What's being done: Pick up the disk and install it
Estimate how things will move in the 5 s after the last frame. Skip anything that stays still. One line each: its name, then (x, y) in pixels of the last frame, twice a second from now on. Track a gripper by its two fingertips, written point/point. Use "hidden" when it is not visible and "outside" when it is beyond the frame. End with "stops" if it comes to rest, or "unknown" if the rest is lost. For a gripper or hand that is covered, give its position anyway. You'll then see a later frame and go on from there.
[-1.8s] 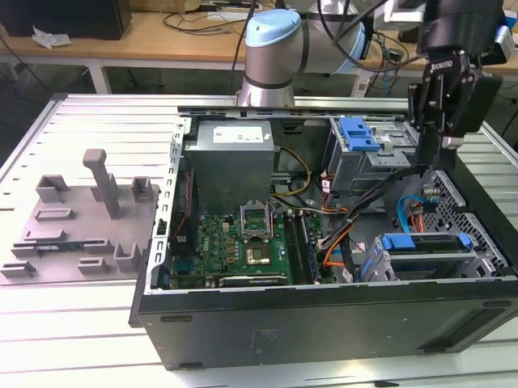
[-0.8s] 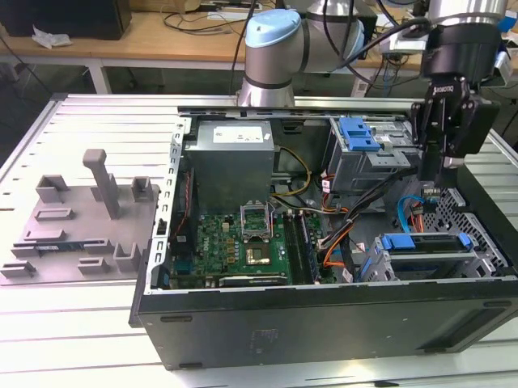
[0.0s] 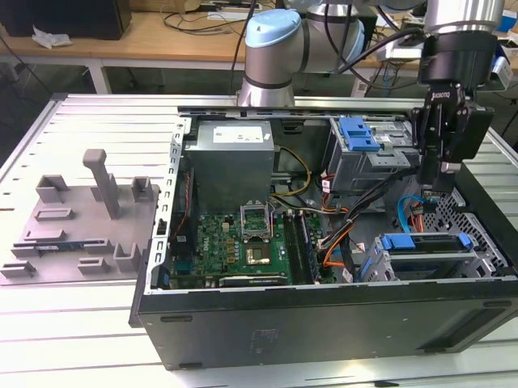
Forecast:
gripper: (428, 184)/(442, 190) (429, 185)/(443, 192) (428, 187)/(442, 194) (429, 187)/(442, 193) (427, 188)/(440, 193) (427, 189)/(436, 193) (427, 190)/(435, 193) (427, 192)/(433, 195) (428, 194)/(431, 195) (430, 193)/(433, 194) (438, 194)/(440, 195)

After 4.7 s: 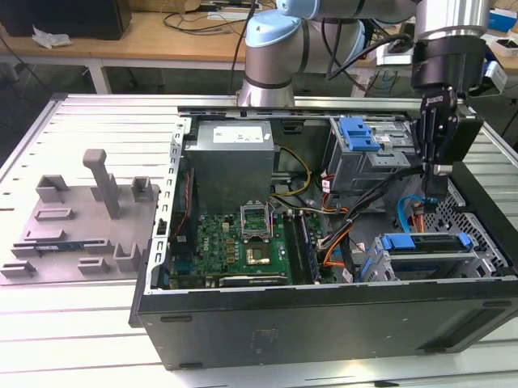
black SATA power connector: (434, 193) (435, 195) (436, 197) (437, 199) (438, 202) (439, 204) stops
gripper: (433, 192)/(436, 193) (439, 195)/(442, 196) (440, 195)/(443, 196) (437, 195)/(440, 197) (441, 199)/(443, 201) (443, 202)/(445, 204) (445, 206)/(448, 209) (444, 207)/(446, 210) (443, 207)/(445, 210) (442, 207)/(444, 210) (439, 202)/(440, 205)

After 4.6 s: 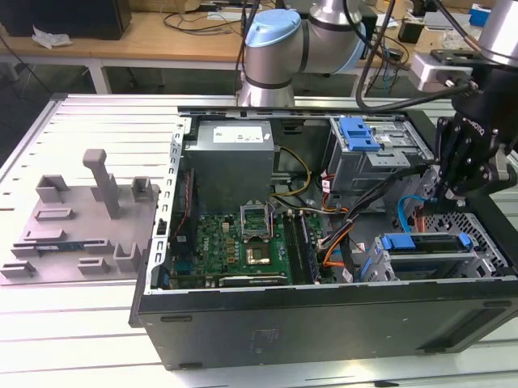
black SATA power connector: (439, 209) (438, 208) (437, 208) (438, 208) (440, 211) (442, 215) (443, 216) (444, 218) (445, 220) stops
gripper: (441, 205)/(443, 209) (438, 201)/(440, 205) (438, 201)/(440, 205) (439, 203)/(441, 207) (441, 205)/(443, 209) (445, 212)/(447, 216) (446, 214)/(448, 218) (446, 214)/(449, 219) (447, 215)/(449, 219) (447, 216)/(449, 220) (449, 220)/(451, 224)

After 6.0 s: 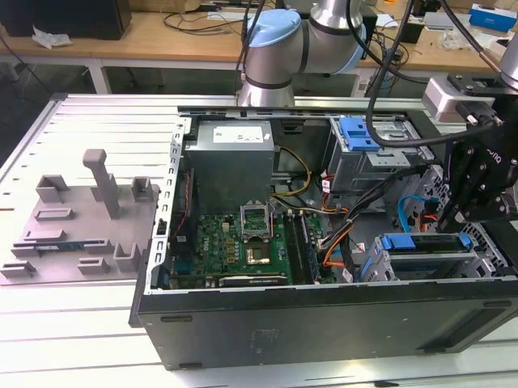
gripper: (448, 224)/(450, 228) (447, 225)/(449, 229) (446, 226)/(449, 230) (446, 227)/(448, 231) (445, 228)/(448, 232) (445, 229)/(447, 234) (443, 231)/(446, 235) (443, 232)/(445, 236) (451, 212)/(459, 226) (453, 207)/(462, 223) (453, 207)/(462, 223)

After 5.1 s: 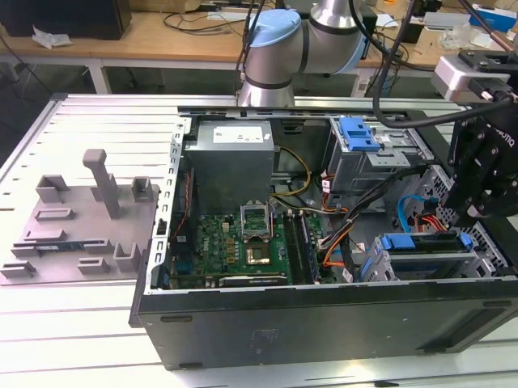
gripper: (453, 207)/(462, 223) (452, 206)/(462, 223) (452, 206)/(462, 223) (452, 206)/(462, 223) (450, 204)/(460, 220) (447, 198)/(456, 214) (446, 195)/(455, 210) (440, 193)/(450, 206) (431, 196)/(441, 208) (426, 195)/(436, 207) (425, 195)/(435, 206)

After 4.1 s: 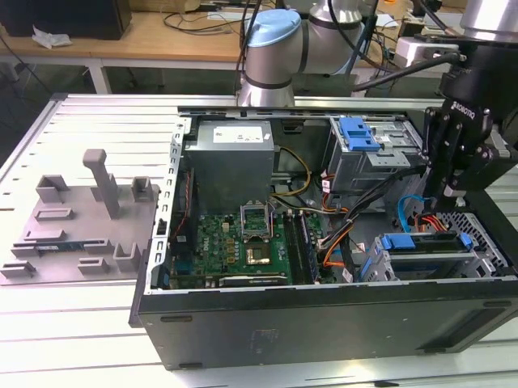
gripper: (431, 197)/(441, 209) (426, 195)/(436, 207) (425, 195)/(435, 206) (427, 198)/(431, 203) (425, 200)/(429, 205) (425, 202)/(427, 205) (425, 202)/(427, 205) (428, 208)/(430, 211) (432, 217)/(434, 221) stops

